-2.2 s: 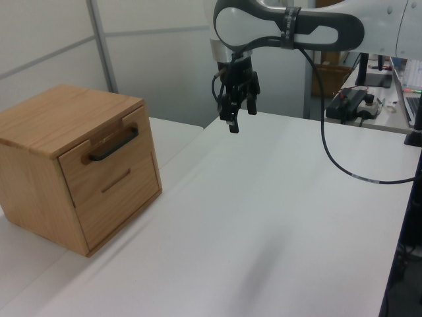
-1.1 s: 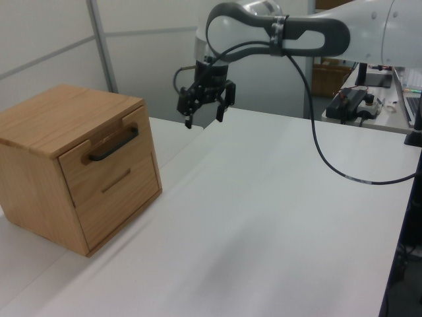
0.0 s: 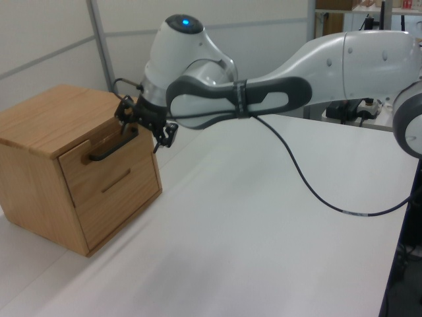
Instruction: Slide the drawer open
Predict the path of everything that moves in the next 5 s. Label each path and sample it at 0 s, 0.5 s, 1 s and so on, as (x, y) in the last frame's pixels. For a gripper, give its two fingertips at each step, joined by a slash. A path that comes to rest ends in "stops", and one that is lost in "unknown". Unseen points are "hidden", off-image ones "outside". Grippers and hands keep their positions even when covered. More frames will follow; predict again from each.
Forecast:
wooden drawer with black handle: (103, 155) (103, 155) (103, 155) (104, 155) (106, 155) (115, 158) (127, 161) (139, 164) (146, 165) (149, 167) (151, 169)
gripper: (156, 149)/(126, 131) (141, 152)/(113, 132) (132, 158)/(115, 146) (123, 152)/(118, 148) (123, 152)/(121, 150) (137, 154)/(134, 152) (159, 154)/(157, 153) (184, 160)/(181, 159) (195, 162)/(192, 160) (205, 165)/(202, 164) (213, 147)/(194, 139)

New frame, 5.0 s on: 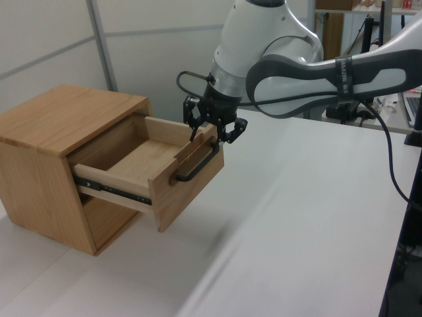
gripper: (213, 147)/(194, 139) (229, 143)/(193, 131) (249, 135)/(215, 144) (262, 130)/(244, 148) (260, 129)/(243, 147) (261, 130)/(245, 148) (260, 126)/(243, 144) stops

